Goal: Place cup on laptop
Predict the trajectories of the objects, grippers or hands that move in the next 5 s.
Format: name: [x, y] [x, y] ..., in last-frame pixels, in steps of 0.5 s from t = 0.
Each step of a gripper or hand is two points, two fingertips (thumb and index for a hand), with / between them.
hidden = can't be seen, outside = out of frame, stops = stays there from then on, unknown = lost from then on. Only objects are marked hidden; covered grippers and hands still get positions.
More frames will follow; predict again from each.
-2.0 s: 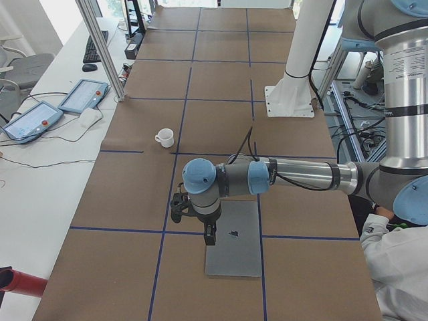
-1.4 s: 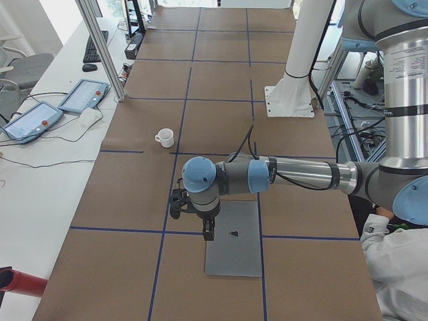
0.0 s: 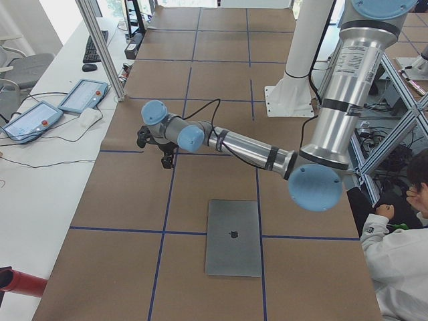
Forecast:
white cup: hidden [165, 138] [165, 138] [165, 138] [165, 138] [165, 138] [167, 141] [190, 166] [217, 205] [231, 225] [233, 229]
human hand on the right: [422, 185]/[411, 188] [421, 191]/[407, 191] [411, 198]/[400, 196] [396, 204]/[389, 202] [391, 206]/[385, 204] [392, 207]/[386, 203] [393, 207]/[387, 203] [393, 207]/[388, 202] outside outside outside
robot's left gripper: [172, 167]/[176, 149] [159, 144]/[161, 129] [149, 140]/[151, 126] [153, 146]/[156, 133] [157, 148]/[159, 136] [156, 144]/[157, 141] [158, 145]/[158, 143] [181, 172]/[181, 169] [210, 214]/[210, 211] [219, 235]/[219, 232] [221, 236]/[221, 233]

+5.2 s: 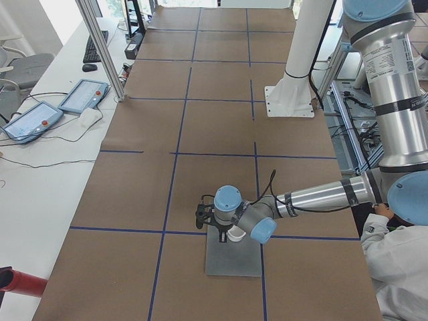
robot's left gripper: [222, 235]/[222, 231] [222, 235]/[222, 231] [222, 240]/[224, 220] [217, 245]/[220, 222] [209, 251]/[213, 226] [212, 252]/[214, 227] [218, 246]/[219, 221] stops

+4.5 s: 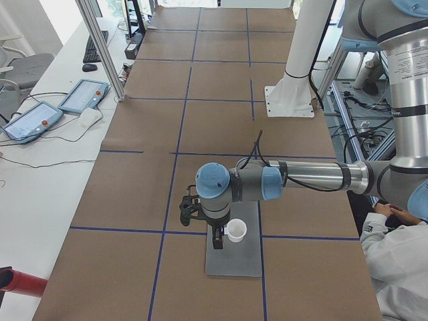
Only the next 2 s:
robot's left gripper: [219, 244]/[220, 219] [218, 243]/[220, 218] [218, 243]/[219, 218] [217, 243]/[218, 217] [209, 236]/[212, 212]

